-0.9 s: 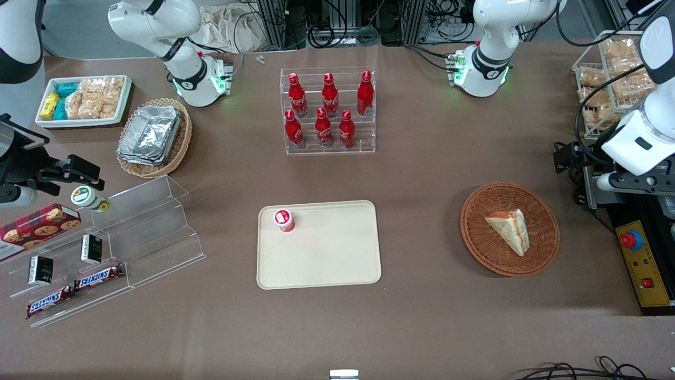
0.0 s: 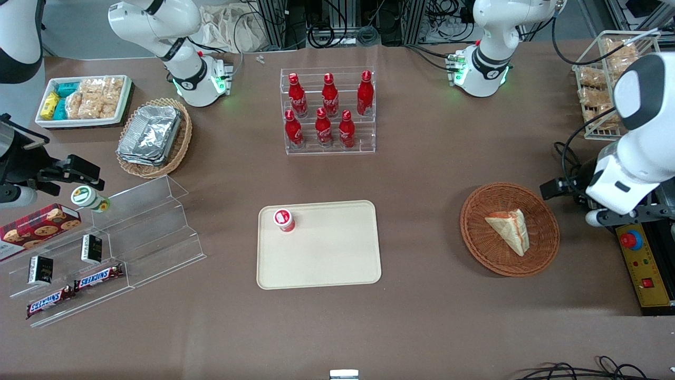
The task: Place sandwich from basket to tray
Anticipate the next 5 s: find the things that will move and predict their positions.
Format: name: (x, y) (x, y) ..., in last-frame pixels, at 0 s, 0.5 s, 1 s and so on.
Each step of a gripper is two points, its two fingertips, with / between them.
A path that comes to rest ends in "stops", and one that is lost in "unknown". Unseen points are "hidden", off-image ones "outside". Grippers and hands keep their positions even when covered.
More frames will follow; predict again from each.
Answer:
triangular sandwich: (510, 229) (510, 229) (510, 229) (510, 229) (510, 229) (512, 232) (535, 219) (486, 219) (424, 223) (373, 238) (360, 243)
gripper: (544, 198)/(582, 193) (524, 217)/(554, 206) (516, 222)/(539, 206) (510, 227)/(531, 210) (503, 230)/(523, 213) (505, 230)/(513, 223) (531, 218)/(537, 213) (544, 196)/(551, 191) (418, 209)/(425, 207) (364, 230)/(371, 230) (357, 236)/(362, 236)

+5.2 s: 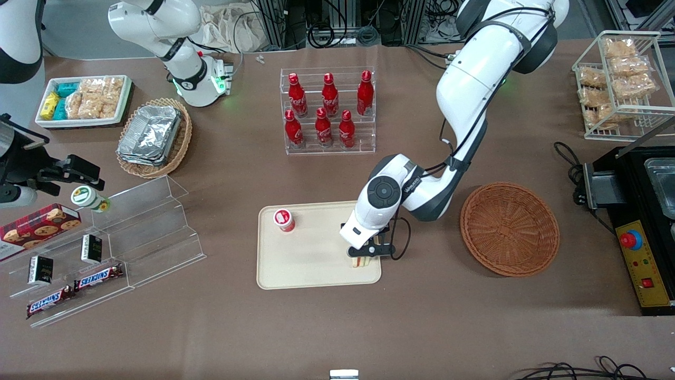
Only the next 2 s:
gripper: (355, 237)/(366, 237) (357, 235)/(387, 233) (429, 225)/(466, 221) (515, 190)/(553, 184) (555, 178)/(594, 173)

